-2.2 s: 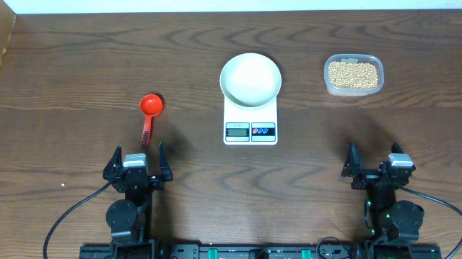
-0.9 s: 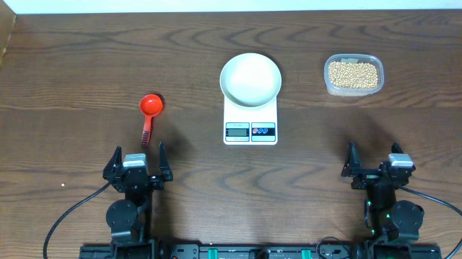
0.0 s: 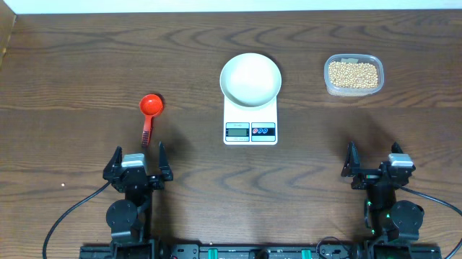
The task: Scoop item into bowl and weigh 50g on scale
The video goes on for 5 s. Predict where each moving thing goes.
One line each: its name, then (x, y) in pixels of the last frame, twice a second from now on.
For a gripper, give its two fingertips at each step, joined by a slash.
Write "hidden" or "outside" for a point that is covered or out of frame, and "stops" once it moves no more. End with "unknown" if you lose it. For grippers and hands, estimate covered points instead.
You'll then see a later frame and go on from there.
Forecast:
red measuring scoop: (150, 114) (150, 114) (150, 114) (150, 114) (150, 114) (150, 114) (150, 108) (148, 88) (151, 72) (171, 75) (183, 77)
robot's left gripper: (122, 148)/(160, 145) (120, 143)/(158, 138) (125, 106)/(162, 103) (123, 93)/(156, 91) (131, 104)/(153, 99) (136, 106)/(150, 103) (142, 101)/(142, 101) (132, 84)/(133, 83) (144, 84)/(144, 83) (172, 84)/(172, 82) (176, 84)/(176, 82)
robot's right gripper: (351, 143)/(392, 144) (351, 143)/(392, 144) (351, 143)/(392, 144) (351, 143)/(392, 145) (351, 143)/(392, 145) (351, 143)/(392, 145) (351, 143)/(392, 145) (351, 143)/(392, 145) (352, 143)/(392, 145) (343, 145)/(382, 142) (332, 142)/(368, 131)

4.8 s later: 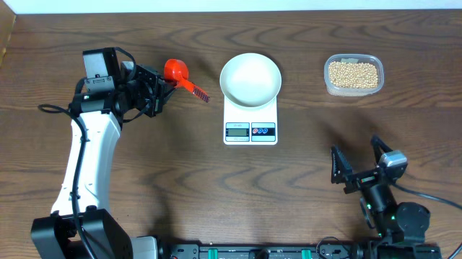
red measuring scoop: (183, 77) (183, 77) (185, 76) (200, 78) (225, 85) (237, 88) (240, 89) (242, 93) (245, 95) stops
robot's left gripper: (176, 84)/(176, 83) (176, 84)/(176, 82) (178, 84)/(178, 83) (194, 85)/(194, 84) (216, 91)/(216, 90) (228, 95)/(229, 94) (231, 96)/(231, 95) (232, 100)/(232, 99) (237, 103)/(238, 102) stops
robot's right gripper: (334, 147)/(371, 138) (326, 128)/(359, 112) (312, 99)/(329, 84) (308, 98)/(321, 89) (292, 103)/(305, 96) (272, 106)/(283, 103) (262, 106)/(272, 104) (255, 106)/(262, 104) (256, 105)/(261, 104) (256, 106)/(260, 105) (255, 107)/(257, 106)

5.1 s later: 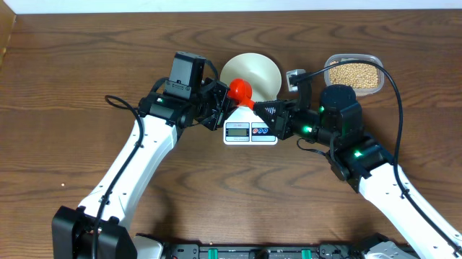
red measuring scoop: (247, 96) (246, 96) (291, 80) (343, 83) (366, 93) stops
robot's left gripper: (237, 104)/(238, 102) (234, 113)/(241, 93) (228, 111)/(243, 93) (207, 125)/(226, 119) (230, 139)/(231, 139) (251, 138)/(252, 138) (251, 132)/(252, 131) (250, 128)/(251, 128) (253, 129)/(254, 128) stops
robot's right gripper: (255, 107)/(257, 106) (258, 105)/(258, 105) (300, 84)/(300, 84) (360, 101)/(360, 101) (376, 106)/(376, 106) stops

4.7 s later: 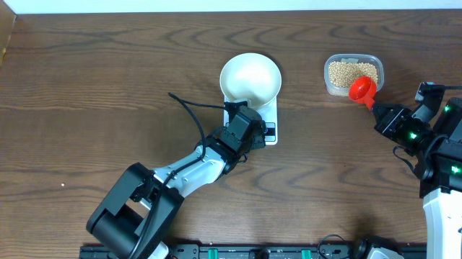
red measuring scoop: (366, 96) (366, 96) (366, 96) (366, 96) (366, 96) (367, 94) (385, 67) (404, 60) (414, 61) (412, 65) (409, 69)
robot's left gripper: (255, 129)/(256, 129) (256, 129)/(257, 129) (255, 130)/(256, 130) (254, 130)/(255, 130) (255, 124)/(256, 124) (228, 130)/(229, 129) (150, 94)/(151, 93) (137, 93)/(138, 92) (136, 84)/(137, 83) (144, 76)/(145, 76) (182, 96)/(183, 97)
robot's right gripper: (375, 105)/(375, 105) (375, 105)/(375, 105) (375, 105)/(375, 105) (375, 105)/(375, 105) (375, 105)/(375, 105) (376, 103)/(376, 103) (392, 79)/(392, 79) (407, 74)/(407, 74) (416, 74)/(416, 74) (416, 81)/(416, 81) (413, 82)/(413, 82)

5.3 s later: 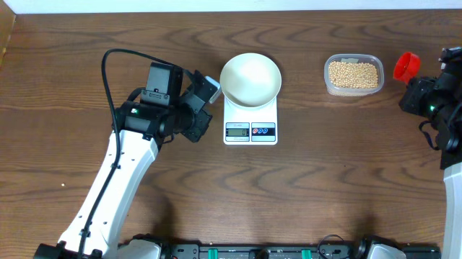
red measuring scoop: (408, 71) (408, 70) (408, 70) (408, 71) (408, 71) (408, 71) (407, 73) (395, 76) (370, 64) hidden hidden
robot's left gripper: (205, 116)/(206, 117) (212, 114)/(213, 115) (212, 121)/(213, 122) (206, 115)/(217, 127) (203, 112)/(220, 130) (200, 109)/(223, 133) stops
robot's right gripper: (412, 82)/(412, 82) (412, 81)/(412, 81) (412, 81)/(412, 81) (412, 81)/(412, 81) (412, 82)/(412, 82) (412, 82)/(412, 82) (412, 82)/(412, 82) (405, 83)/(405, 83) (374, 71)/(374, 71) (375, 77)/(375, 77) (372, 78)/(372, 78)

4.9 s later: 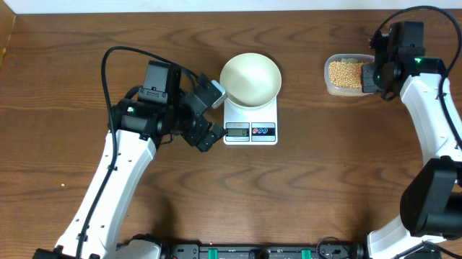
red measuring scoop: hidden hidden (358, 76) (356, 76) (357, 75) (360, 73) (364, 73) (369, 74) (369, 68) (351, 58) (328, 47)
robot's right gripper: (373, 79)/(373, 79) (360, 80)/(360, 80) (356, 80)/(356, 80) (354, 80)/(354, 80) (354, 79)/(354, 79) (364, 77)/(364, 77) (362, 79)/(362, 79) (382, 80)/(382, 80) (386, 75)/(386, 75) (385, 67)/(385, 67) (352, 54)/(352, 54)

